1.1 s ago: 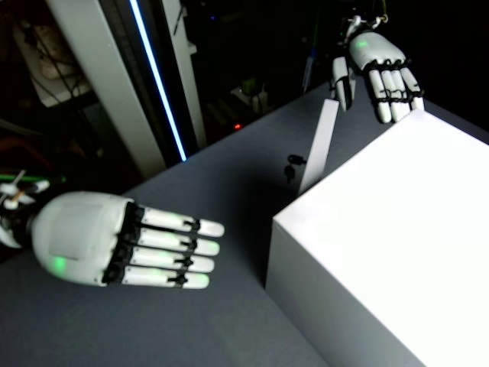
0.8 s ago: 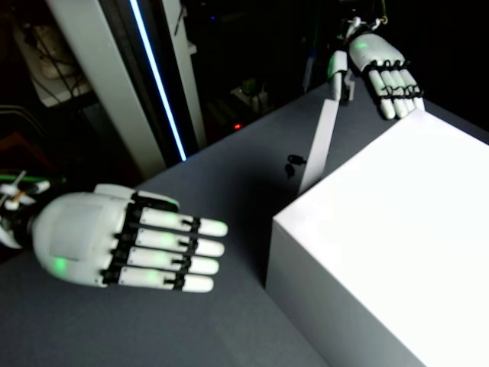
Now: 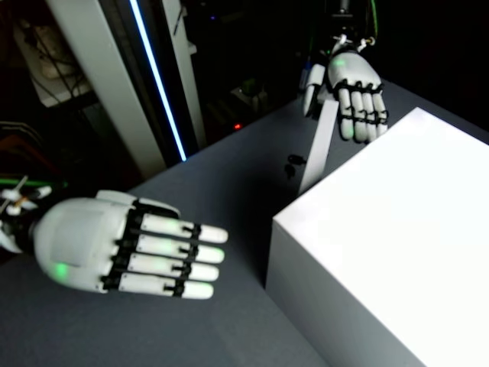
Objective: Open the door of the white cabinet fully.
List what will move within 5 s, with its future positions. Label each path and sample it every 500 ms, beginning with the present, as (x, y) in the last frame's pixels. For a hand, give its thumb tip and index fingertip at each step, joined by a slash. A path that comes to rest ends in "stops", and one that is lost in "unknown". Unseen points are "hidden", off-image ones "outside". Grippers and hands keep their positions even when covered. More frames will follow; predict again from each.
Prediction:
white cabinet door: (314, 165) (313, 165) (306, 165) (287, 168) (272, 172) (261, 177) (249, 181) (239, 187) stops
right robot hand: (306, 115)/(347, 139) (301, 117)/(339, 143) (293, 121)/(325, 148) (283, 124)/(304, 157) (270, 128)/(284, 159) (255, 131)/(267, 157) (241, 134)/(249, 156) (233, 141)/(236, 161) (229, 144)/(230, 162) (242, 139)/(249, 159) (263, 130)/(277, 155)

